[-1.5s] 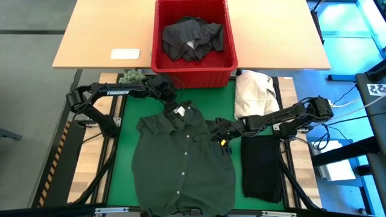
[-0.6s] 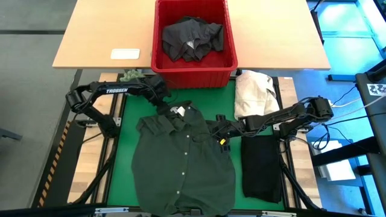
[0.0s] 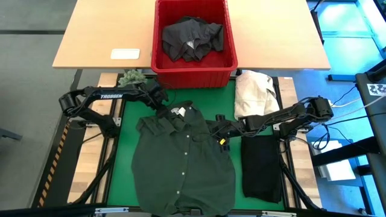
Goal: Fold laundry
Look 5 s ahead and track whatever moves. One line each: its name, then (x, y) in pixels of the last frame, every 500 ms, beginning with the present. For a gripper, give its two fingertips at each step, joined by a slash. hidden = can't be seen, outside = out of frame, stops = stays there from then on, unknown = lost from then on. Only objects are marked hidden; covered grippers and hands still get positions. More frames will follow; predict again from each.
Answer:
left gripper: (164, 115)/(160, 117) (167, 115)/(164, 117) (170, 115)/(168, 116) (171, 108)/(170, 109) (173, 104)/(171, 105) (173, 104)/(169, 106) (171, 113)/(168, 119) (169, 131)/(167, 140) (169, 149)/(168, 159) (170, 154)/(168, 163) (170, 153)/(168, 162)
right gripper: (209, 128)/(211, 137) (209, 127)/(210, 136) (208, 127)/(210, 136) (208, 126)/(209, 135) (207, 126)/(209, 135) (208, 125)/(210, 134) (210, 124)/(212, 133) (213, 124)/(214, 133) (213, 125)/(215, 134) (211, 123)/(213, 130) (214, 119)/(215, 123)

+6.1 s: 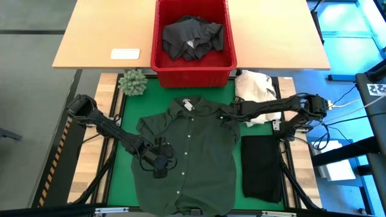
left gripper: (169, 152)/(167, 161) (155, 131)/(150, 139) (151, 125)/(147, 134) (148, 122)/(146, 131) (148, 123)/(147, 128) (147, 116)/(146, 118) (151, 101)/(150, 103) (151, 98)/(150, 101) (156, 102)/(153, 109) (165, 123)/(162, 132) (172, 139)/(174, 148)
right gripper: (227, 108)/(228, 111) (225, 107)/(226, 113) (212, 115)/(213, 123) (204, 121)/(204, 129) (203, 121)/(204, 129) (203, 121)/(204, 129) (203, 121)/(204, 129) (203, 121)/(204, 129) (204, 122)/(204, 130) (207, 127)/(207, 136) (209, 137)/(207, 146)

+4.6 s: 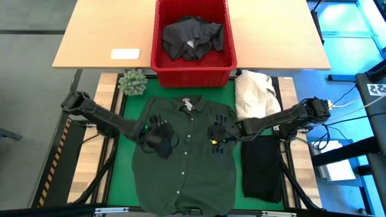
left gripper: (167, 128)/(163, 137) (174, 142)/(177, 151) (173, 134)/(177, 143) (173, 131)/(175, 140) (172, 122)/(171, 131) (165, 109)/(162, 118) (162, 102)/(159, 107) (163, 101)/(160, 105) (165, 100)/(161, 106) (176, 109)/(173, 118) (182, 111)/(179, 120)
right gripper: (208, 128)/(208, 137) (209, 139)/(207, 148) (209, 130)/(206, 138) (209, 127)/(206, 135) (209, 121)/(208, 130) (212, 110)/(212, 119) (216, 106)/(217, 111) (220, 105)/(220, 109) (222, 104)/(223, 109) (227, 114)/(228, 122) (234, 112)/(234, 121)

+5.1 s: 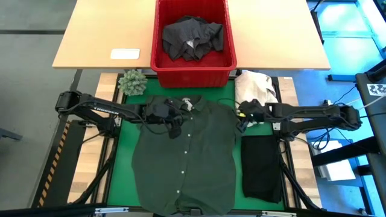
left gripper: (183, 112)/(180, 120) (190, 112)/(188, 121) (191, 113)/(189, 122) (192, 109)/(191, 118) (196, 106)/(195, 116) (203, 107)/(202, 116) (202, 110)/(201, 115) (200, 112)/(199, 115) (197, 112)/(197, 115) (196, 112)/(195, 114) (195, 110)/(194, 113)
right gripper: (235, 112)/(235, 121) (231, 111)/(231, 119) (226, 112)/(227, 115) (213, 111)/(214, 113) (206, 110)/(207, 113) (200, 113)/(201, 115) (199, 113)/(199, 115) (199, 113)/(200, 117) (201, 112)/(202, 118) (204, 112)/(205, 119) (211, 110)/(212, 118)

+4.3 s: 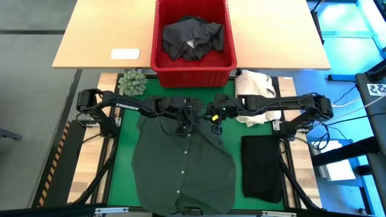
left gripper: (196, 112)/(195, 115) (195, 111)/(194, 113) (194, 110)/(194, 112) (193, 112)/(193, 114) (194, 112)/(193, 116) (195, 108)/(194, 115) (196, 105)/(195, 112) (197, 102)/(196, 109) (197, 101)/(197, 106) stops
right gripper: (201, 112)/(203, 119) (208, 111)/(210, 118) (213, 110)/(215, 118) (213, 110)/(215, 118) (219, 113)/(220, 121) (224, 123)/(225, 132) (225, 137)/(227, 146) (227, 151)/(228, 160) (227, 162)/(229, 171) (226, 170)/(229, 178) (225, 172)/(227, 176)

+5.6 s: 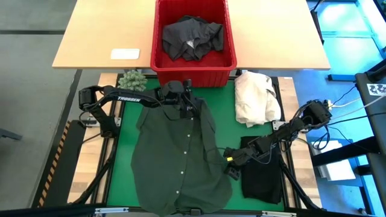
left gripper: (198, 99)/(198, 102) (197, 93)/(196, 95) (197, 91)/(196, 93) (193, 94)/(192, 96) (190, 98)/(189, 99) (186, 99)/(185, 101) (180, 97)/(179, 104) (186, 119)/(184, 128) (188, 137)/(186, 147) (188, 153)/(186, 163) (188, 153)/(186, 163)
right gripper: (224, 171)/(225, 174) (224, 177)/(225, 178) (225, 177)/(226, 179) (216, 175)/(217, 177) (206, 173)/(208, 175) (203, 173)/(204, 174) (202, 170)/(203, 172) (202, 171)/(204, 173) (201, 174)/(202, 176) (199, 177)/(200, 179) (196, 174)/(198, 177)

